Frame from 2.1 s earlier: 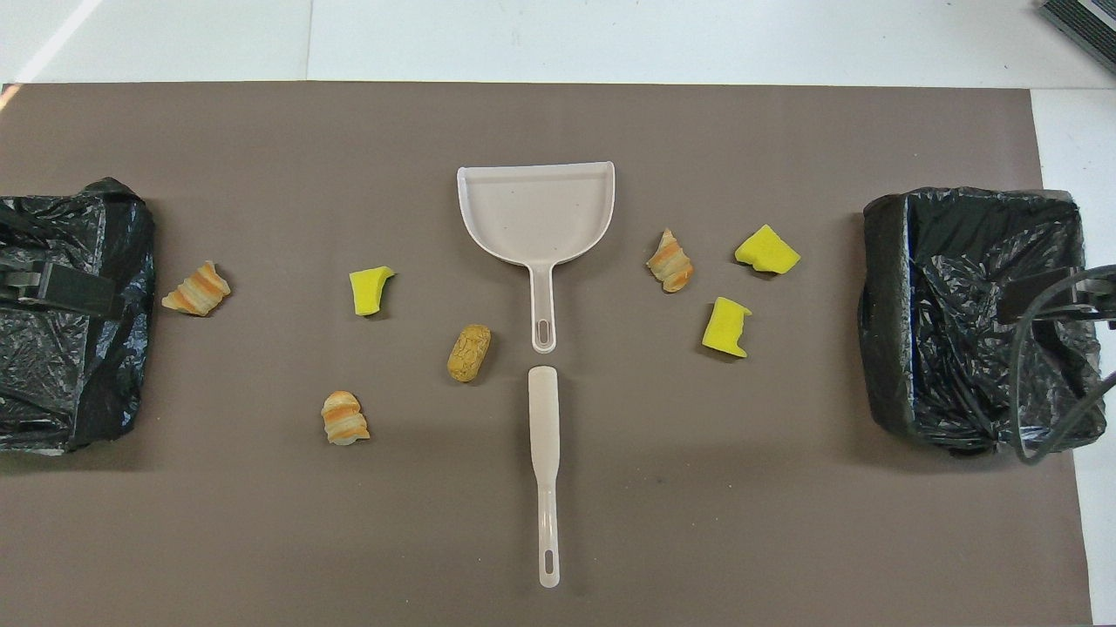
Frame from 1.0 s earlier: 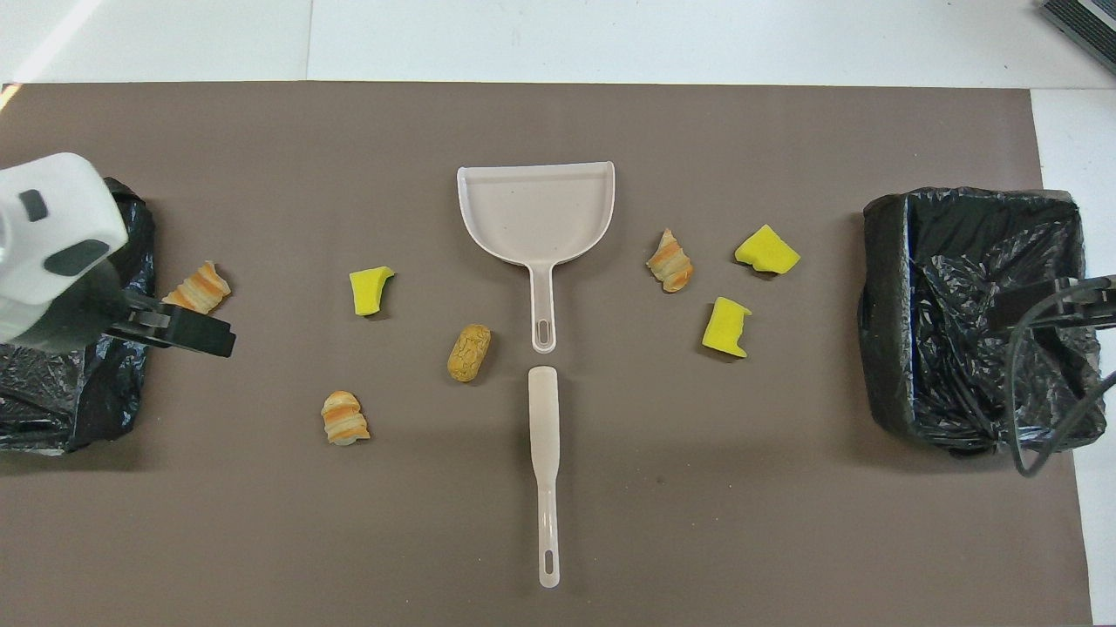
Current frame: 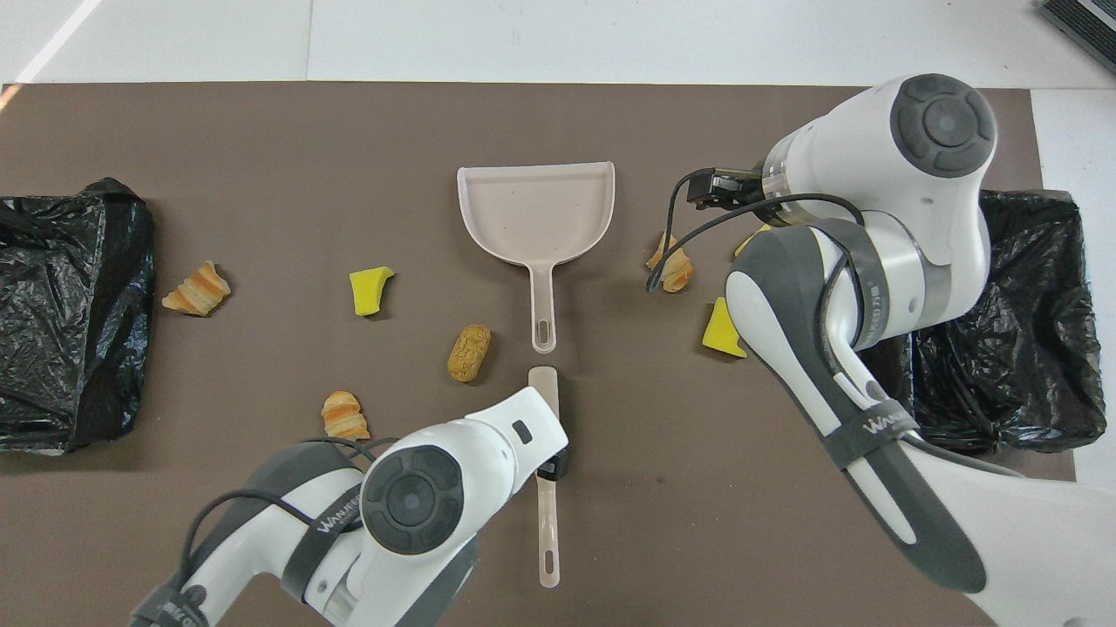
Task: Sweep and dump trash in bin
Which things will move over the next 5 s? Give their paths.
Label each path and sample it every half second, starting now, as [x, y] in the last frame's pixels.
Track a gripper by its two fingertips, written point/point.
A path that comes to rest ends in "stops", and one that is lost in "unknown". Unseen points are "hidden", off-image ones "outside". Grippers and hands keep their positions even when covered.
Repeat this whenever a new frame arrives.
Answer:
beige dustpan: [537, 230] [537, 230] [537, 230] [537, 226] [538, 218] [539, 211] [566, 230] [621, 274] [619, 329] [605, 352] [585, 341]
beige hand brush: [546, 470] [546, 470] [546, 470] [500, 465] [419, 456] [337, 447] [249, 415] [155, 361] [146, 341] [198, 338] [321, 345]
striped croissant piece: [197, 291] [197, 291] [197, 291] [197, 291] [197, 291] [197, 291] [197, 291] [197, 291] [201, 290] [249, 287] [373, 292]
yellow sponge piece: [370, 289] [370, 289] [370, 289] [370, 289] [370, 289] [370, 289] [370, 289] [370, 289] [370, 289] [370, 289] [413, 292]
robot's left gripper: [545, 446]/[478, 432] [575, 509]/[511, 498] [557, 499]/[520, 494] [541, 498]/[523, 496] [489, 524]/[470, 523] [385, 502]/[363, 505] [253, 438]/[231, 446] [152, 385]/[129, 389] [144, 362]/[123, 362] [195, 365]/[176, 361] [317, 369]/[300, 364]
robot's right gripper: [770, 214]/[701, 202] [678, 242]/[609, 241] [590, 285]/[524, 295] [577, 293]/[515, 306] [570, 309]/[526, 320] [557, 313]/[535, 318] [638, 266]/[617, 276] [743, 289]/[735, 312] [727, 321]/[724, 345] [715, 361]/[711, 384] [688, 355]/[683, 378]

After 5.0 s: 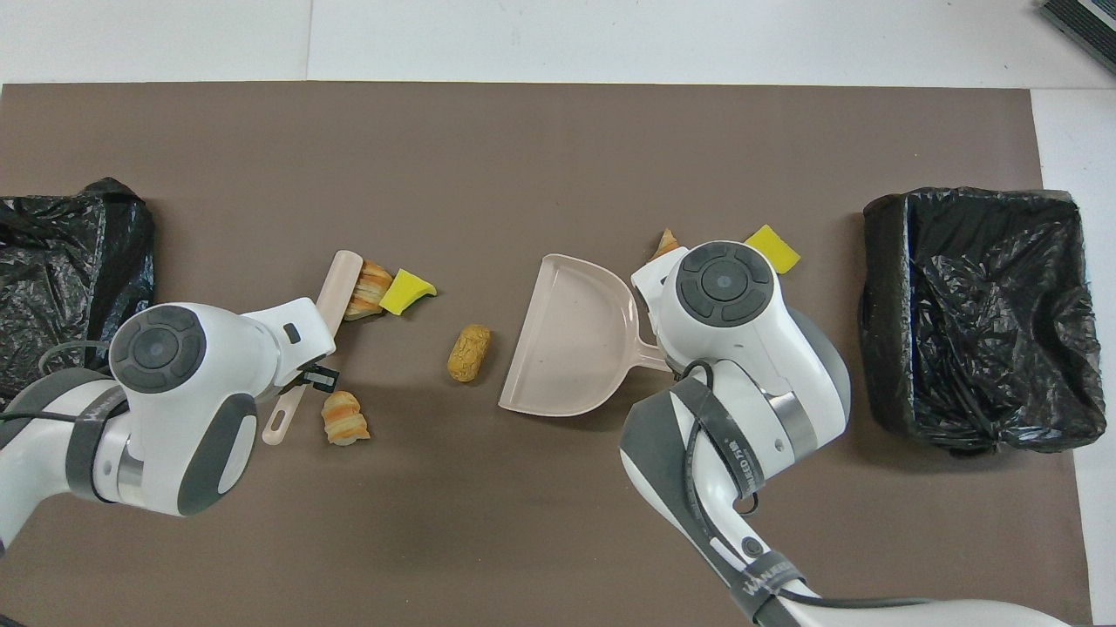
beige dustpan: [586, 341] [581, 341] [581, 342] [580, 343] [567, 341] [561, 343] [561, 343] [560, 343] [560, 342] [568, 336] [607, 317]
beige hand brush: [314, 343] [410, 367] [473, 397] [495, 413] [399, 422] [343, 458] [374, 455] [461, 416] [486, 417] [471, 415] [430, 400]
striped croissant piece: [366, 291] [458, 310] [519, 331] [573, 342] [562, 340] [556, 341] [556, 341] [557, 341] [562, 340] [573, 334] [612, 315]
striped croissant piece: [345, 418] hidden [345, 418] [345, 418] hidden [345, 418] [393, 396] [483, 360] [525, 366] [534, 366] [565, 350]
yellow sponge piece: [406, 291] [497, 304] [555, 316] [593, 307] [579, 301] [572, 301] [571, 301] [570, 301] [572, 300] [579, 292] [621, 271]
brown nugget: [469, 352] [473, 354] [520, 380] [575, 388] [568, 386] [565, 387] [564, 387] [563, 387] [563, 387] [573, 381] [609, 366]
robot's left gripper: [310, 369]/[293, 364] [414, 396]/[398, 391] [524, 448]/[507, 444] [495, 434]/[477, 434] [408, 446]/[389, 453] [341, 487]/[323, 498] [400, 481]/[383, 489] [480, 435]/[463, 439] [502, 445]/[485, 443] [482, 445]/[463, 443] [437, 426]/[416, 425]
robot's right gripper: [690, 355]/[685, 378] [685, 357]/[680, 379] [686, 358]/[681, 380] [685, 357]/[680, 379] [670, 345]/[668, 367] [669, 344]/[667, 367] [669, 344]/[667, 367] [668, 344]/[666, 367] [668, 344]/[666, 366] [671, 338]/[669, 361] [717, 325]/[713, 349]

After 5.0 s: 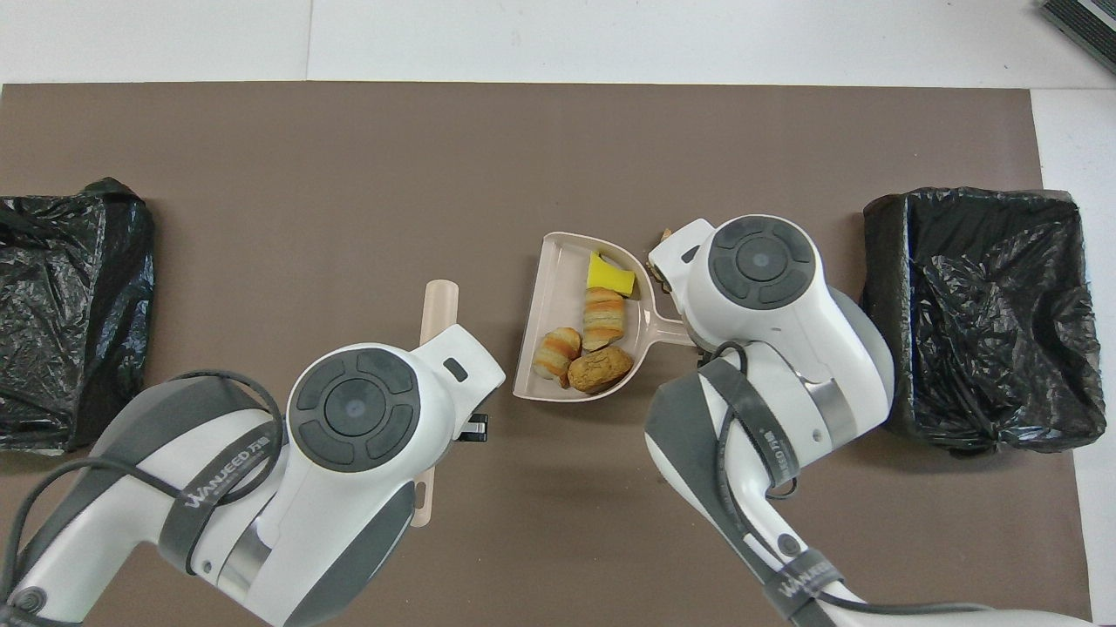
beige dustpan: [596, 320] [745, 271] [943, 241] [1054, 280] [1078, 303] [1103, 352] [1099, 341] [1103, 314] [1025, 268] [832, 192] [708, 198]
beige hand brush: [431, 399] [429, 412] [489, 460] [533, 509] stops
striped croissant piece: [602, 319] [744, 273] [942, 243] [1059, 280] [1086, 304] [1014, 348] [1011, 350] [1011, 350] [1011, 350] hidden hidden
striped croissant piece: [556, 354] [685, 304] [873, 269] [989, 309] [1015, 335] [976, 365] [975, 366] [975, 366] [975, 366] hidden hidden
yellow sponge piece: [610, 275] [762, 224] [971, 199] [1084, 235] [1101, 257] [1073, 305] [1022, 303] [1013, 308] [1013, 308] hidden hidden
brown nugget: [600, 369] [734, 329] [922, 300] [1046, 338] [1075, 361] [1024, 386] [1022, 387] [1022, 387] [1022, 387] hidden hidden
robot's left gripper: [439, 425]/[419, 425] [434, 434]/[413, 434] [500, 486]/[481, 487] [548, 539]/[530, 541] [555, 529]/[524, 534] [544, 462]/[473, 477] [427, 377]/[348, 387] [300, 304]/[217, 303] [188, 268]/[99, 262] [119, 272]/[23, 273] [146, 306]/[50, 302]
robot's right gripper: [709, 327]/[705, 351] [872, 303]/[864, 329] [1092, 304]/[1076, 328] outside outside outside outside outside outside [908, 280]/[880, 296] [694, 266]/[668, 270]

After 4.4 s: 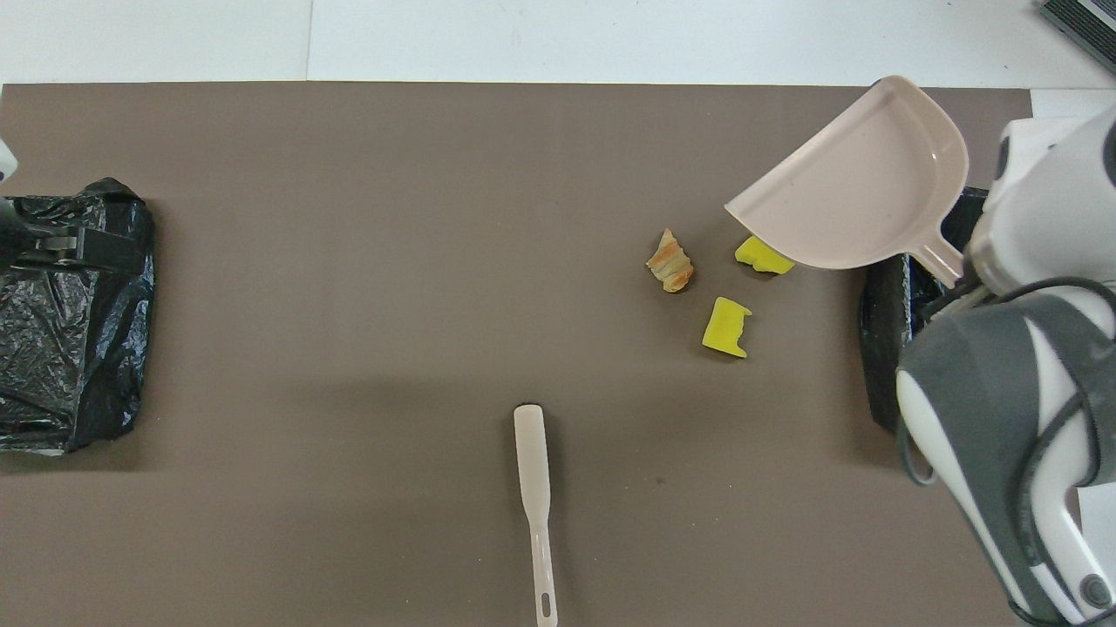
beige dustpan: [868, 190] [744, 196] [620, 202] [535, 211] [515, 222] stops
robot's left gripper: [129, 262]/[36, 262] [138, 298]/[42, 295] [149, 308]/[53, 303] [148, 308]/[53, 303] [153, 311]/[57, 305] [175, 306]/[82, 299] [215, 289]/[129, 281] [339, 255]/[265, 246] [492, 249]/[424, 250] [546, 268]/[479, 272] [550, 280]/[485, 285]
robot's right gripper: [988, 281]/[961, 301] [745, 271]/[718, 277] [603, 280]/[579, 282] [553, 309]/[530, 312] [537, 302]/[514, 305] [545, 309]/[502, 315] [596, 379]/[523, 390] [593, 521]/[523, 536] [586, 556]/[519, 573] [568, 554]/[510, 569] [556, 560]/[529, 567]

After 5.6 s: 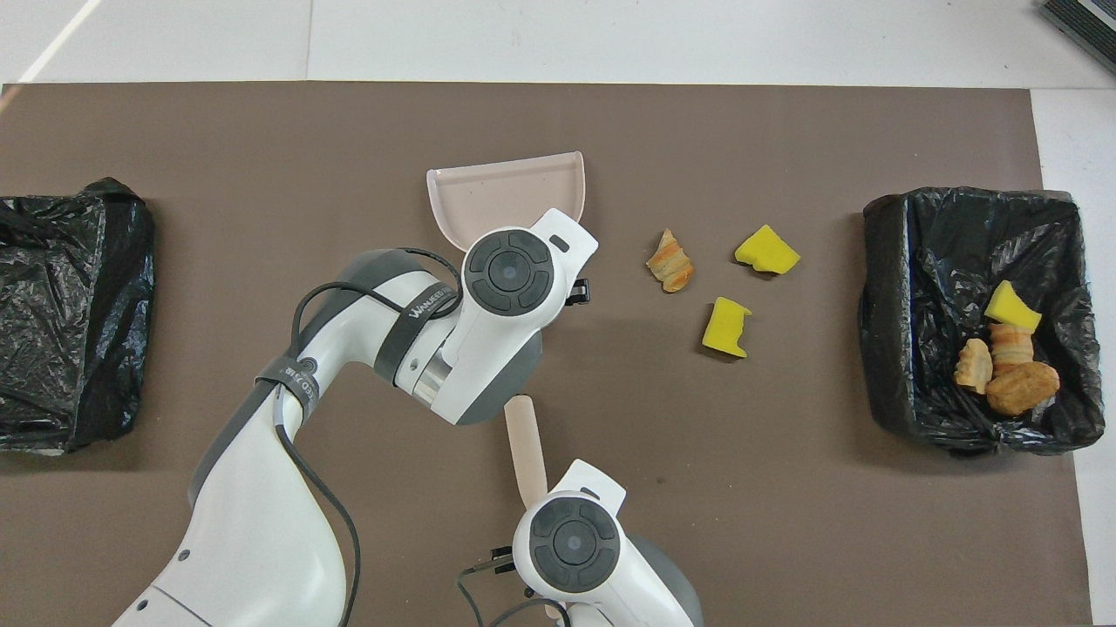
beige dustpan: [511, 223] [511, 223] [516, 222] [498, 212] [463, 213] [453, 238] [470, 277] [489, 304] [512, 313] stops
beige hand brush: [535, 503] [610, 489] [696, 450] [849, 307] [862, 263] [819, 275] [750, 309] [680, 332] [607, 344] [669, 326] [729, 397]
striped croissant piece: [670, 261] [670, 261] [670, 261] [670, 261] [670, 261] [667, 261] [662, 260] [636, 258] [582, 255] stops
yellow sponge piece: [767, 251] [767, 251] [767, 251] [767, 251] [767, 251] [752, 257] [716, 271] [660, 285] [576, 300] [615, 310] [616, 310]
yellow sponge piece: [725, 327] [725, 327] [725, 327] [725, 327] [725, 327] [719, 329] [703, 334] [694, 336] hidden [659, 354] [659, 354]
robot's left gripper: [557, 302]/[507, 307] [553, 301]/[510, 306] [539, 299]/[518, 301] [507, 291]/[485, 291] [454, 297]/[430, 292] [383, 314]/[364, 299] [375, 335]/[364, 315] [408, 353]/[402, 332] [415, 351]/[409, 330] stops
robot's right gripper: [563, 549]/[544, 553] [650, 540]/[629, 543] [773, 465]/[751, 467] [890, 359]/[868, 365] [910, 300]/[890, 308] [828, 328]/[809, 332] [758, 363]/[740, 364] [662, 386]/[644, 385] [604, 398]/[587, 396] [694, 386]/[675, 387] [751, 453]/[732, 453]

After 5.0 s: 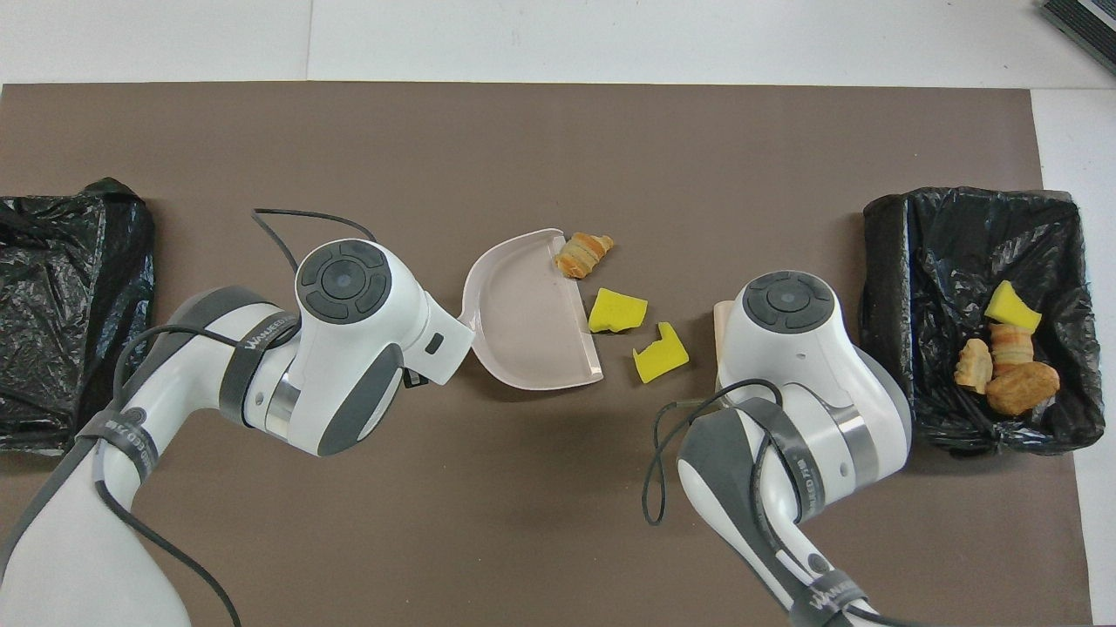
beige dustpan: [518, 313] [519, 315] [523, 317] [526, 317] [521, 322] [523, 325] [519, 317] [496, 295] [449, 255] [337, 230] [235, 242]
beige hand brush: [734, 402] [670, 397] [599, 381] [624, 361] [660, 288] [627, 314] [645, 321] [659, 347] [649, 407] [575, 444] [556, 444]
striped croissant piece: [584, 254] [585, 255] [586, 256] [586, 256] [584, 258] [551, 285] [538, 288] [512, 269] [464, 229] [361, 202] [265, 212]
yellow sponge piece: [616, 310] [564, 309] [496, 304] [498, 299] [496, 305] [497, 308] [493, 305] [466, 286] [410, 247] [296, 218] [197, 226]
yellow sponge piece: [659, 354] [600, 339] [521, 320] [520, 319] [515, 326] [517, 330] [511, 331] [483, 314] [431, 276] [322, 251] [223, 261]
robot's left gripper: [419, 347]/[414, 327] [421, 349]/[417, 328] [423, 350]/[418, 329] [425, 354]/[420, 333] [421, 363]/[415, 342] [422, 369]/[416, 349] [432, 357]/[426, 337] [407, 335]/[402, 314] [339, 299]/[335, 277] [210, 263]/[206, 239] [62, 282]/[61, 257]
robot's right gripper: [749, 455]/[730, 456] [662, 445]/[645, 446] [577, 444]/[560, 444] [674, 397]/[656, 403] [701, 315]/[686, 325] [656, 353]/[641, 362] [649, 370]/[631, 376] [707, 389]/[686, 389] [680, 462]/[659, 462] [587, 507]/[568, 508] [568, 500]/[549, 500]

